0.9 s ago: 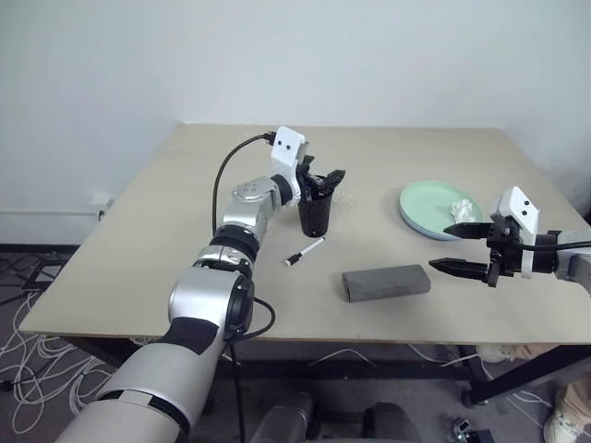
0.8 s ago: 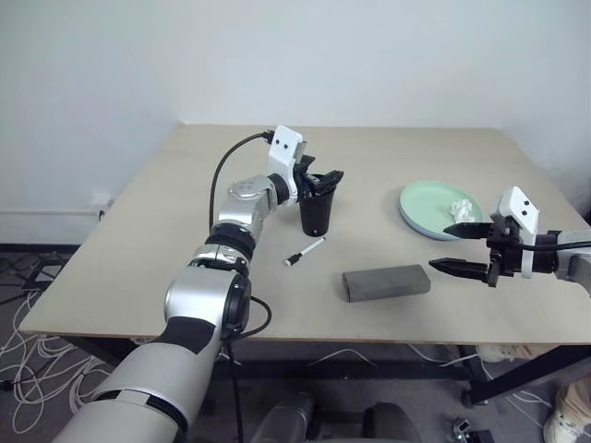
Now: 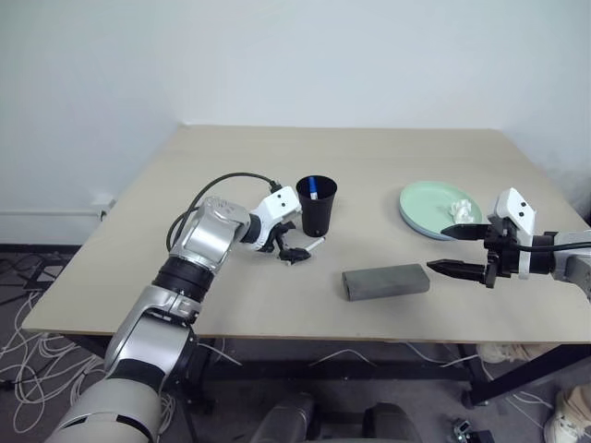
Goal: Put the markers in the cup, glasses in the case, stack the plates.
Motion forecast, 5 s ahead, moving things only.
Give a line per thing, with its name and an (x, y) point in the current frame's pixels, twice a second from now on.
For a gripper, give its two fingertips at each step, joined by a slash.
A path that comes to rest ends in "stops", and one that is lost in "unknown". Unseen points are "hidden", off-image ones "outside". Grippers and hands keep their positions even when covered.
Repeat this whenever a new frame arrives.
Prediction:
white marker with black cap: (305, 251) (305, 251) (305, 251) (323, 239) (346, 203) (337, 132) (324, 153) (326, 150) (326, 149) (335, 167) (334, 167)
left gripper: (295, 227)/(311, 256) (300, 235)/(317, 259) (307, 247)/(311, 251) (324, 236)/(328, 240) (344, 202)/(349, 207) (335, 131)/(340, 135) (323, 151)/(328, 154) (324, 148)/(331, 151) (324, 147)/(331, 150) (332, 166)/(339, 170) (328, 165)/(339, 170)

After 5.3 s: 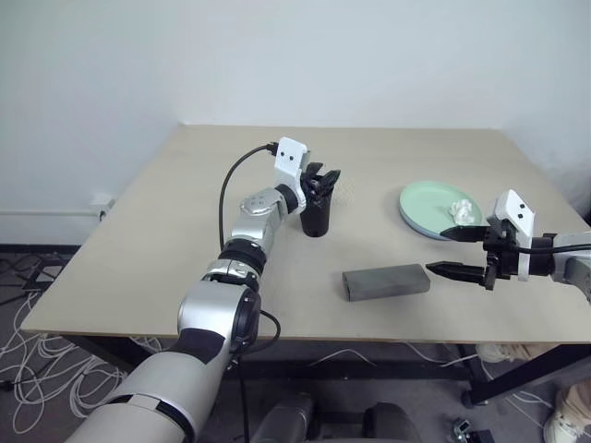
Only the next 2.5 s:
left gripper: (323, 163)/(340, 171) (317, 162)/(345, 173) (317, 111)/(351, 123) (304, 96)/(338, 111) (264, 143)/(296, 158) (223, 204)/(253, 221)
right gripper: (440, 234)/(425, 266) (440, 234)/(425, 266) (437, 231)/(423, 264) (435, 229)/(421, 262) (434, 229)/(418, 260) (431, 228)/(415, 256)

